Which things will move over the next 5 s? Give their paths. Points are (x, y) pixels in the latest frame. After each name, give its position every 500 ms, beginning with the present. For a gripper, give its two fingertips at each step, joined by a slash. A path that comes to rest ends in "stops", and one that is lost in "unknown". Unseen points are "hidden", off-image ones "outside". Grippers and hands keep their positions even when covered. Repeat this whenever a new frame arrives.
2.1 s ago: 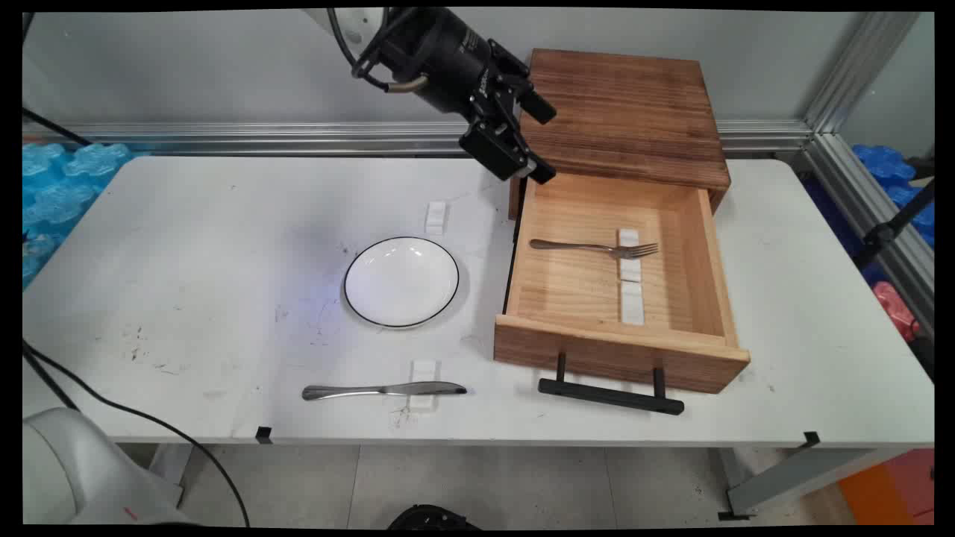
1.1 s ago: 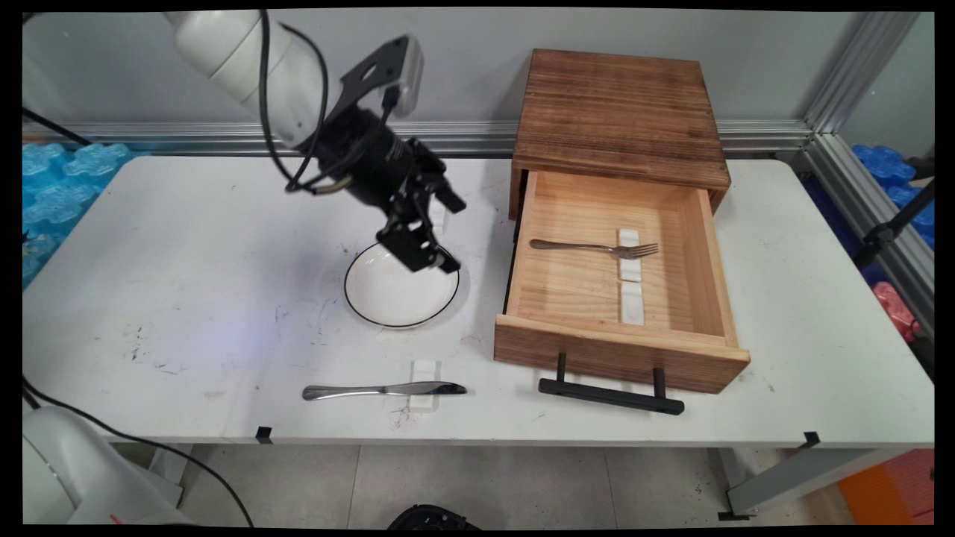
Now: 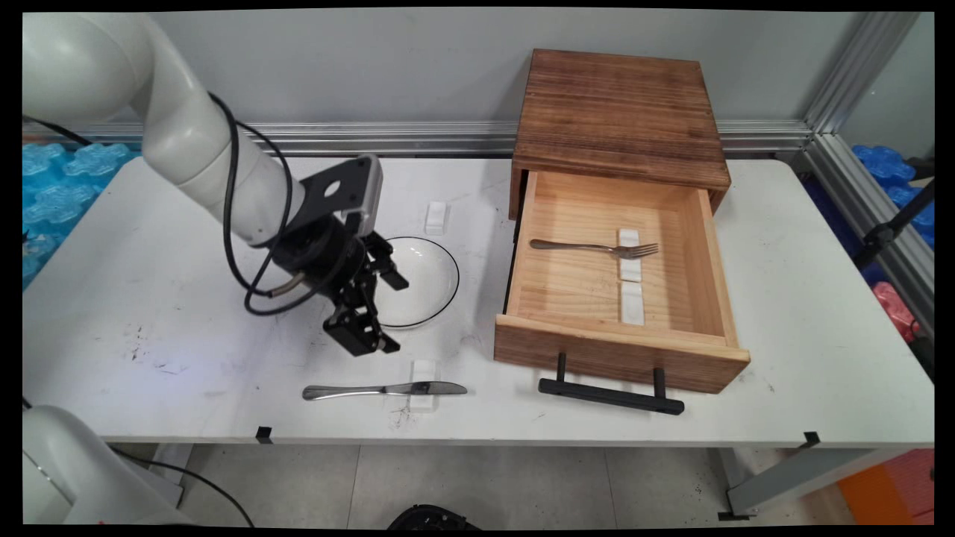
black robot gripper: (394, 349)/(403, 286) (385, 371)/(395, 308) (381, 386)/(392, 323) (377, 398)/(389, 335) (374, 408)/(386, 346) (374, 412)/(385, 350) stops

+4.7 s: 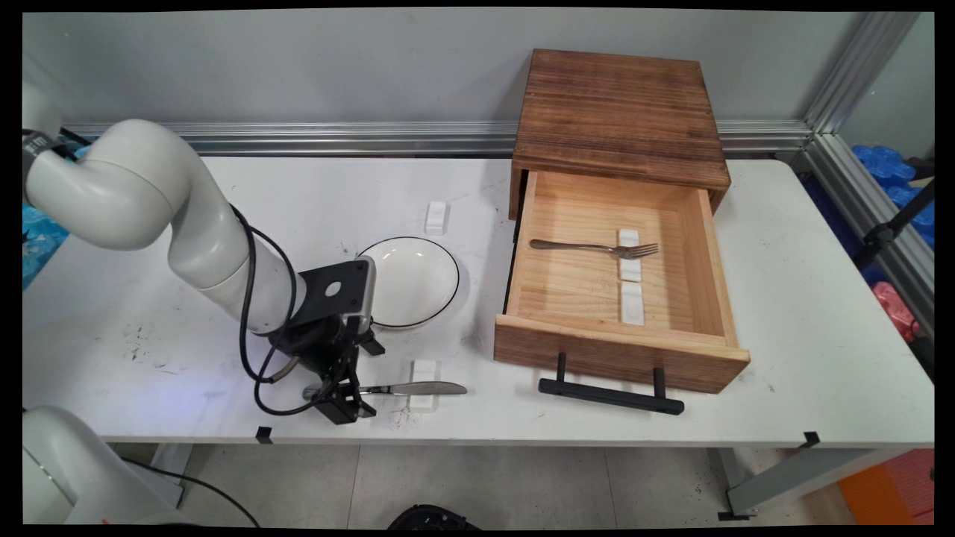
silver table knife: (385, 391) (385, 391) (385, 392) (386, 392) (387, 390) (391, 381) (401, 359) (425, 326) (467, 281) (530, 230) (575, 223)
black robot gripper: (372, 413)/(380, 352) (377, 409)/(383, 361) (379, 402)/(384, 378) (381, 397)/(384, 387) (383, 396)/(386, 385) (387, 386)/(390, 377) (396, 364)/(400, 354) (417, 332)/(421, 322) (456, 287)/(461, 278) (518, 236)/(522, 226) (563, 230)/(566, 219)

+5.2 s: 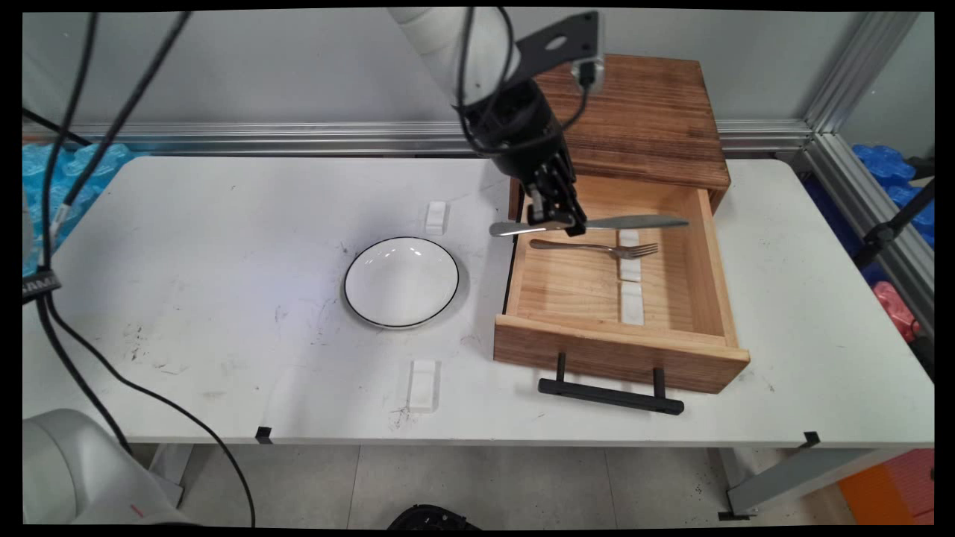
silver table knife: (589, 225) (606, 246) (616, 260) (625, 273) (628, 281) (627, 289) (624, 293) (621, 295) (619, 297) (618, 302) (616, 307)
black robot gripper: (577, 231)/(580, 221) (596, 252)/(599, 242) (607, 267)/(609, 257) (617, 281)/(618, 271) (619, 289)/(621, 278) (618, 295)/(620, 285) (615, 299)/(617, 289) (612, 301)/(613, 291) (610, 303)/(612, 293) (609, 308)/(610, 297) (610, 312)/(610, 301)

